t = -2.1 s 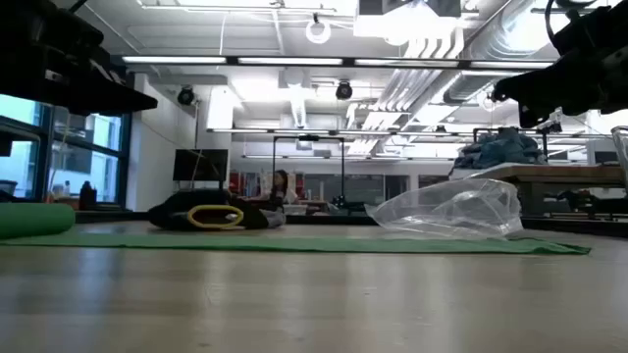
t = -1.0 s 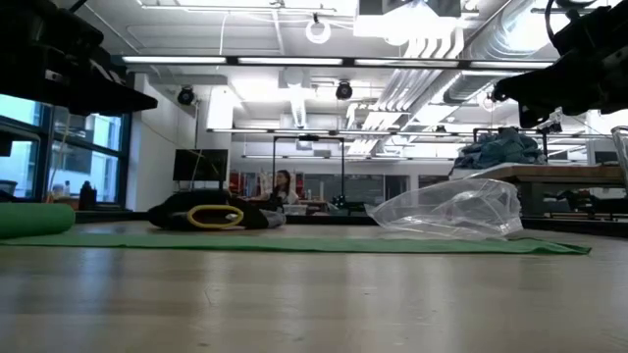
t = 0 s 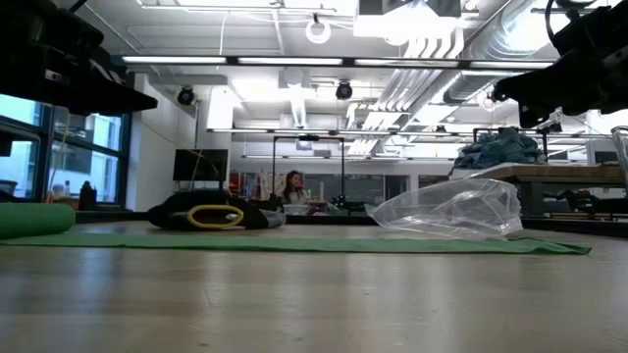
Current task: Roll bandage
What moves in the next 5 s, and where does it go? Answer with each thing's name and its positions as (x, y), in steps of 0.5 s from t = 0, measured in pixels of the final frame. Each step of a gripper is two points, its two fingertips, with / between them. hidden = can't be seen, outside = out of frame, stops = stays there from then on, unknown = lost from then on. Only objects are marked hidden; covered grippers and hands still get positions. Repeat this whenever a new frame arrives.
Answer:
green bandage roll: (275, 241) (275, 241) (275, 241) (275, 241) (275, 241) (275, 241) (275, 241) (275, 241) (275, 241) (278, 240) (287, 239)
robot's left gripper: (157, 106)/(157, 106) (157, 106)/(157, 106) (157, 106)/(157, 106) (157, 106)/(157, 106) (161, 34)/(161, 34) (175, 17)/(175, 17) (29, 120)/(29, 120) (6, 160)/(6, 160) (3, 183)/(3, 183) (16, 182)/(16, 182) (25, 181)/(25, 181)
robot's right gripper: (496, 87)/(496, 87) (496, 87)/(496, 87) outside outside outside outside (362, 50)/(362, 50) (264, 104)/(264, 104) (293, 213)/(293, 213) (336, 238)/(336, 238) (377, 246)/(377, 246)

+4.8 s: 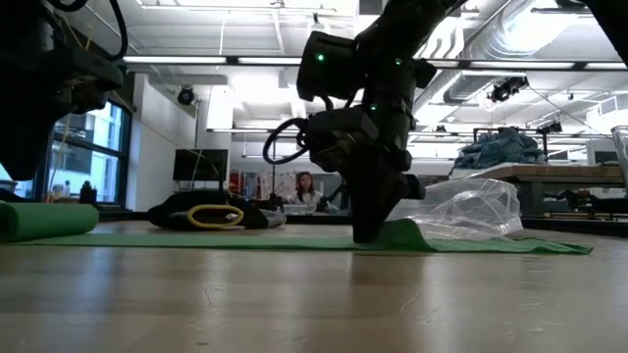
green bandage roll: (283, 239) (293, 238) (297, 238) (302, 238) (307, 238) (311, 237) stops
robot's left gripper: (23, 181)/(23, 181) (35, 186)/(35, 186) (60, 218)/(60, 218) (88, 215)/(88, 215) (126, 205)/(126, 205) (166, 202)/(166, 202) (155, 165)/(155, 165) (147, 173)/(147, 173) (125, 188)/(125, 188) (131, 215)/(131, 215) (134, 220)/(134, 220)
robot's right gripper: (365, 244)/(365, 244) (390, 243)/(390, 243) (384, 242)/(384, 242) (379, 242)/(379, 242) (376, 241)/(376, 241) (363, 233)/(363, 233) (338, 203)/(338, 203) (282, 198)/(282, 198) (279, 213)/(279, 213) (283, 223)/(283, 223) (317, 242)/(317, 242)

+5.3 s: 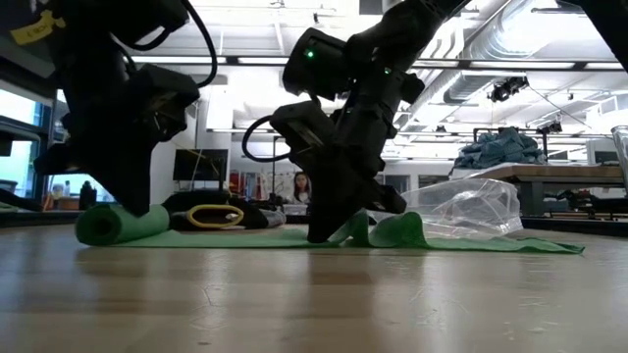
green bandage roll: (312, 236) (313, 236) (314, 236) (318, 236) (321, 236) (322, 236) (322, 236) (322, 236) (324, 236) (327, 236) (335, 236)
robot's left gripper: (142, 216)/(142, 216) (125, 197)/(125, 197) (79, 220)/(79, 220) (109, 229)/(109, 229) (123, 218)/(123, 218) (124, 217)/(124, 217) (125, 217)/(125, 217) (122, 217)/(122, 217) (125, 216)/(125, 216) (132, 213)/(132, 213) (173, 195)/(173, 195)
robot's right gripper: (316, 243)/(316, 243) (311, 242)/(311, 242) (311, 242)/(311, 242) (311, 242)/(311, 242) (311, 232)/(311, 232) (248, 195)/(248, 195) (237, 206)/(237, 206) (226, 181)/(226, 181) (215, 206)/(215, 206) (236, 236)/(236, 236) (243, 239)/(243, 239)

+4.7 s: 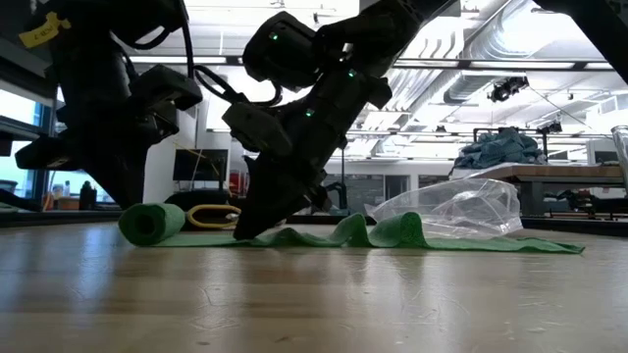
green bandage roll: (330, 236) (338, 235) (345, 234) (345, 234) (356, 234) (355, 234) (354, 234) (354, 234) (357, 235) (372, 237) (387, 238)
robot's left gripper: (136, 212)/(136, 212) (177, 192)/(177, 192) (131, 196)/(131, 196) (155, 228)/(155, 228) (181, 221)/(181, 221) (189, 203)/(189, 203) (205, 194)/(205, 194) (210, 200)/(210, 200) (213, 201)/(213, 201) (210, 201)/(210, 201) (205, 201)/(205, 201)
robot's right gripper: (242, 239)/(242, 239) (243, 240)/(243, 240) (242, 240)/(242, 240) (242, 240)/(242, 240) (241, 240)/(241, 240) (240, 216)/(240, 216) (324, 217)/(324, 217) (369, 210)/(369, 210) (479, 240)/(479, 240) (536, 249)/(536, 249) (534, 212)/(534, 212)

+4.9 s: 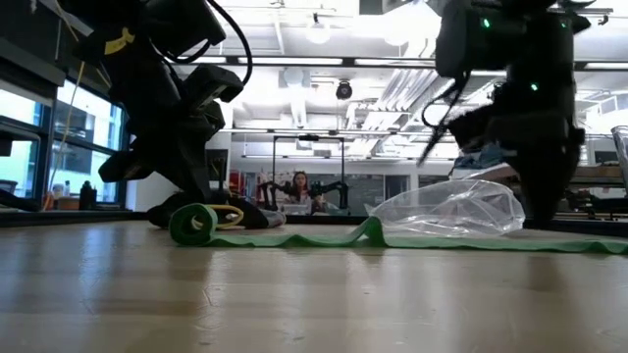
green bandage roll: (387, 238) (387, 239) (387, 240) (388, 240) (389, 240) (394, 240) (398, 240) (403, 240) (412, 240) (421, 240) (426, 239)
robot's left gripper: (205, 202)/(205, 202) (208, 197)/(208, 197) (208, 197)/(208, 197) (203, 168)/(203, 168) (160, 216)/(160, 216) (167, 226)/(167, 226) (186, 223)/(186, 223) (192, 238)/(192, 238) (210, 230)/(210, 230) (239, 224)/(239, 224) (255, 213)/(255, 213)
robot's right gripper: (540, 223)/(540, 223) (407, 220)/(407, 220) (440, 249)/(440, 249) (448, 252)/(448, 252) (448, 253)/(448, 253) (472, 252)/(472, 252) (465, 247)/(465, 247) (474, 249)/(474, 249) stops

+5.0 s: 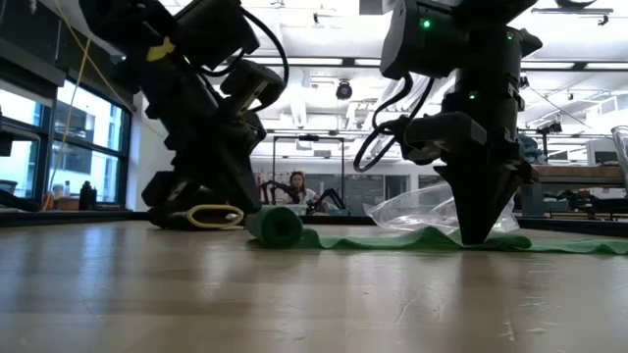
green bandage roll: (426, 239) (437, 241) (437, 241) (437, 241) (437, 241) (437, 241) (446, 241) (459, 239) (458, 238) (454, 238) (460, 238)
robot's left gripper: (255, 213)/(255, 213) (253, 205)/(253, 205) (253, 203)/(253, 203) (253, 203)/(253, 203) (257, 204)/(257, 204) (236, 229)/(236, 229) (259, 239)/(259, 239) (281, 219)/(281, 219) (301, 197)/(301, 197) (259, 222)/(259, 222) (269, 248)/(269, 248)
robot's right gripper: (472, 249)/(472, 249) (491, 232)/(491, 232) (408, 168)/(408, 168) (340, 222)/(340, 222) (352, 250)/(352, 250) (355, 253)/(355, 253) (354, 253)/(354, 253) (371, 239)/(371, 239) (379, 230)/(379, 230) stops

